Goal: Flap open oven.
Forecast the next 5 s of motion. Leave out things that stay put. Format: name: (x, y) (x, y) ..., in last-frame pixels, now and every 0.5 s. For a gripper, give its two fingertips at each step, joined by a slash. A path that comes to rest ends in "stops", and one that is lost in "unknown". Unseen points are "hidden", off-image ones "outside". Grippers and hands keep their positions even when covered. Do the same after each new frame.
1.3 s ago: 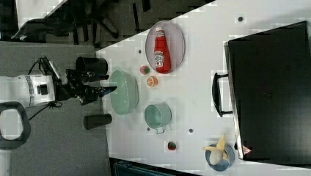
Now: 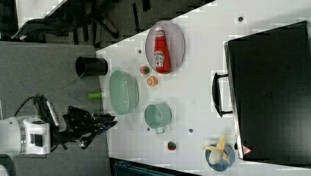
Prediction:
oven door with black handle: (231, 94) (231, 94) (231, 94) (231, 94) (231, 94) (231, 94) (229, 94) (224, 94) (220, 93) stops
black robot gripper: (117, 122)/(115, 117) (145, 121)/(141, 117) (182, 109)/(177, 107) (212, 101)/(205, 101) (227, 99)/(218, 100) (230, 99)/(222, 100) (227, 98)/(219, 98) (218, 97)/(212, 98) (208, 96)/(204, 97) (209, 98)/(205, 98) (196, 98)/(192, 97)

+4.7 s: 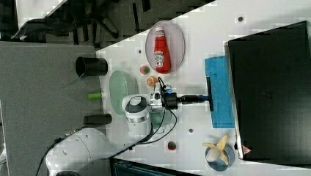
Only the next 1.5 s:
black robot gripper: (210, 98)/(206, 99) (181, 98)/(177, 97) (147, 97)/(144, 95) (113, 97)/(110, 93)

